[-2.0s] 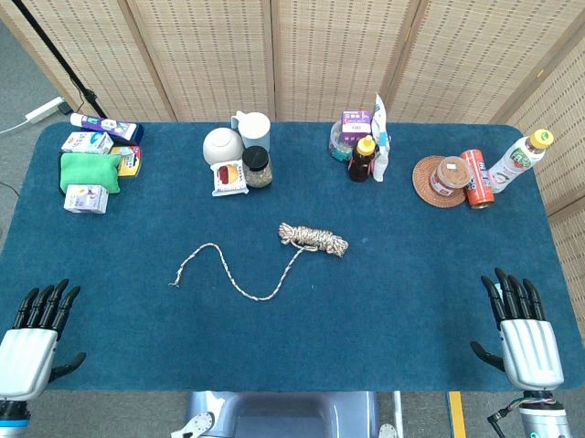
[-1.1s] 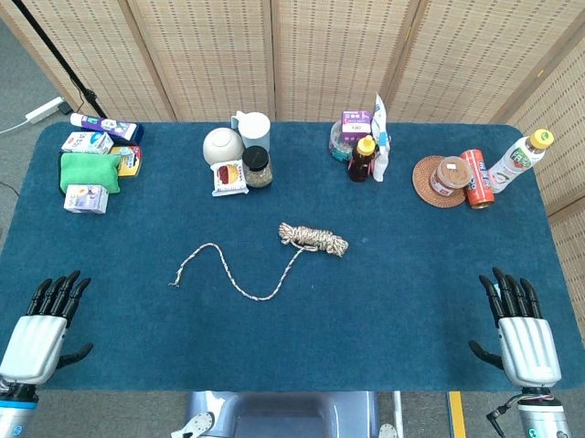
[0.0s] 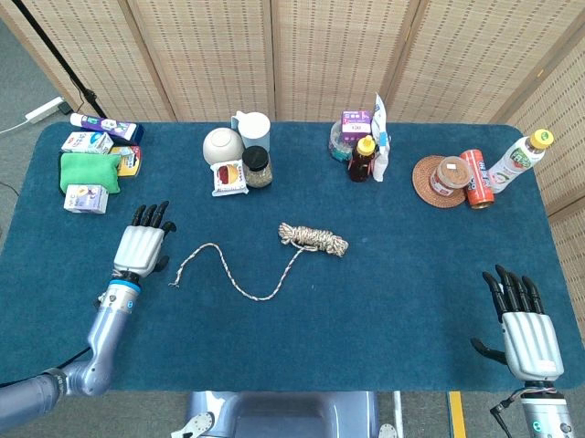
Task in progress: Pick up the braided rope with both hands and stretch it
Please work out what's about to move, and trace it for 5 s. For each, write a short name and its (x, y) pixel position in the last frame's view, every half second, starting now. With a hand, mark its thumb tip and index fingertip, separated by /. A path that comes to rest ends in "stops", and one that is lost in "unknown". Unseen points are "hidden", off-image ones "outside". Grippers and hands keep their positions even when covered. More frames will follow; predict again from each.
left robot hand: (167, 257)/(175, 227) (195, 252)/(201, 227) (207, 251)/(213, 232) (212, 250)/(217, 236) (215, 248)/(219, 240) (216, 247)/(219, 242) (215, 246)/(217, 241) (206, 245)/(208, 239) (198, 237)/(201, 232) (179, 227)/(182, 221) (182, 229)/(184, 222)
right robot hand: (473, 340)/(484, 273) (473, 338)/(485, 271) (473, 338)/(484, 271) (473, 338)/(485, 271) (473, 338)/(485, 271) (473, 338)/(485, 271) (473, 338)/(484, 271) (469, 339)/(478, 273) (442, 319)/(441, 254) (379, 289)/(370, 227) (342, 273)/(334, 214)

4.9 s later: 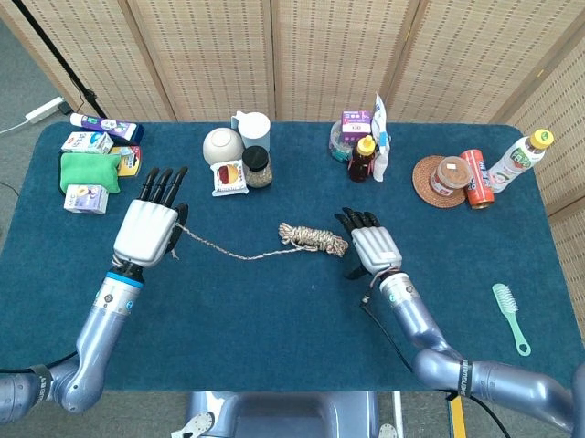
braided rope: (289, 241) (291, 242) (291, 242) (289, 241) (288, 241) (293, 245) (297, 258) (294, 288) (288, 314) (285, 305) (290, 264)
left robot hand: (179, 228)/(182, 222) (190, 230)/(193, 224) (188, 228)/(191, 223) (185, 226)/(188, 220) (183, 226)/(186, 220) (191, 231)/(194, 226) (209, 228)/(212, 222) (241, 207)/(245, 200) (256, 186)/(260, 179) (253, 193)/(256, 186) (247, 215)/(249, 209)
right robot hand: (346, 276)/(335, 215) (328, 265)/(327, 210) (318, 259)/(317, 206) (316, 256)/(315, 221) (318, 251)/(316, 231) (323, 255)/(320, 235) (324, 270)/(321, 249) (319, 303)/(312, 282) (309, 331)/(299, 310) (303, 325)/(292, 301) (304, 283)/(298, 257)

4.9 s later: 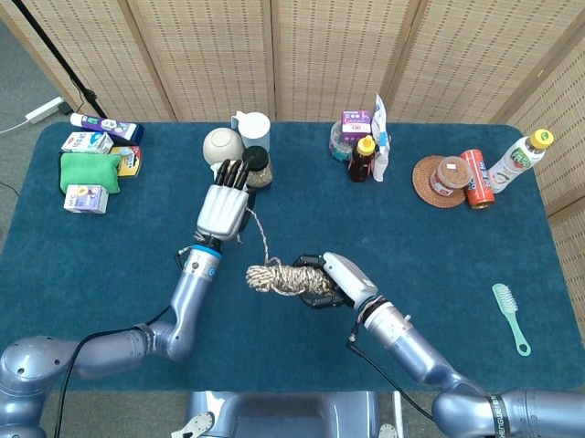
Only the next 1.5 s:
braided rope: (287, 276) (303, 215) (322, 203) (338, 193)
left robot hand: (249, 212)/(251, 206) (239, 228)/(241, 223) (233, 235)/(236, 229) (229, 240)/(232, 235)
right robot hand: (302, 296)/(293, 269) (315, 233)/(317, 210) (335, 220)/(339, 198) (351, 210)/(356, 189)

